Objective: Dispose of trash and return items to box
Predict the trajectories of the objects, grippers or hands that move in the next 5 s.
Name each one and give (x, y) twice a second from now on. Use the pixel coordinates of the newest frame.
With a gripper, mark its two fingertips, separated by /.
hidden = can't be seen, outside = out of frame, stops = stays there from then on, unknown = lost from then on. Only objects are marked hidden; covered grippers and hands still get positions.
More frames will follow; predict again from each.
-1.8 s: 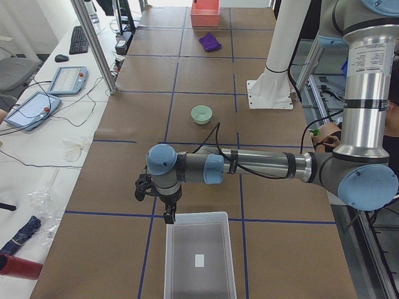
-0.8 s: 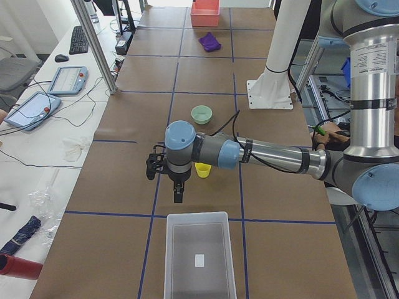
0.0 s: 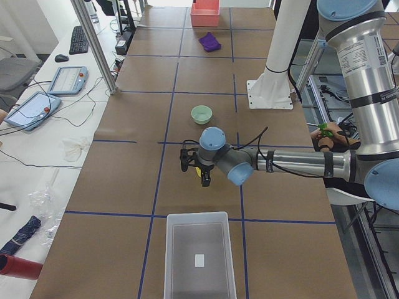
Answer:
yellow cup: (203, 169) (203, 169) (203, 169) (203, 169) (202, 166) (200, 158) (192, 153) (184, 157) (178, 167) (175, 188) (173, 209)
robot's left gripper: (204, 182)/(202, 164) (207, 181)/(204, 163) (205, 182)/(203, 167) (205, 179)/(204, 170) (205, 173)/(205, 172) (201, 163)/(201, 162) (192, 159)/(192, 158) (184, 160)/(184, 159) (176, 172)/(176, 171) (170, 197)/(170, 196) (168, 217)/(168, 216)
robot's right gripper: (195, 5)/outside (196, 5)/(195, 0) (196, 5)/(196, 1) (195, 5)/(195, 1) (196, 7)/(195, 3) (195, 15)/(196, 11) (201, 31)/(201, 26) (213, 44)/(210, 38) (217, 50)/(214, 44) (217, 50)/(213, 44) (213, 46)/(213, 45)

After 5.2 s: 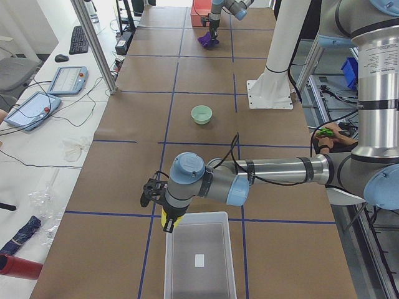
yellow cup: (172, 218) (175, 229) (180, 236) (187, 238) (194, 240) stops
purple cloth: (208, 40) (205, 34) (202, 26) (199, 16) (196, 6) (196, 1) (198, 1) (200, 3) (202, 6) (203, 10) (204, 12)
robot's left gripper: (169, 225)/(169, 225) (172, 239)/(172, 239) (182, 243)/(183, 242) (192, 242)/(192, 241) (192, 249)/(194, 238) (176, 230)/(183, 209) (165, 188)/(171, 168) (171, 160)/(176, 141) (182, 141)/(185, 124) (193, 129)/(194, 113) (203, 127)/(202, 113)
robot's right gripper: (212, 44)/(212, 43) (210, 32)/(210, 32) (206, 13)/(206, 12) (203, 2)/(203, 2) outside outside outside outside outside outside (205, 2)/outside

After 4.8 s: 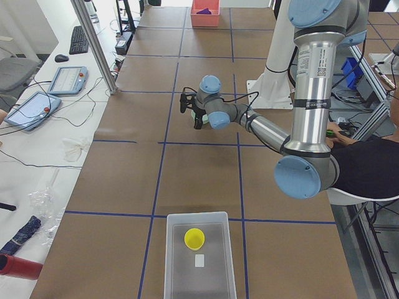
pale green bowl: (201, 115) (201, 115) (201, 115) (199, 113) (194, 109) (189, 106) (182, 113) (172, 132) (171, 167) (174, 212) (179, 254)
robot's left gripper: (200, 127)/(199, 112) (204, 126)/(202, 112) (203, 127)/(201, 116) (203, 126)/(202, 121) (202, 119)/(202, 118) (190, 115)/(190, 115) (183, 122)/(183, 122) (172, 138)/(172, 137) (158, 174)/(158, 174) (158, 230)/(158, 230) (177, 267)/(177, 266)
robot's right gripper: outside (203, 6)/(203, 2) (202, 12)/(202, 7) (201, 14)/(201, 9) (201, 14)/(200, 10) (201, 14)/(200, 9) (201, 5)/(200, 1) stops

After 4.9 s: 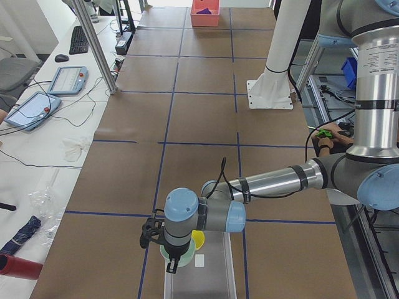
pale green bowl: (178, 252) (187, 269) (195, 284) stops
robot's left gripper: (174, 265)/(174, 264) (188, 280)/(188, 279) (186, 289)/(190, 271) (174, 278)/(180, 252) (169, 238)/(173, 213) (168, 218)/(173, 195) stops

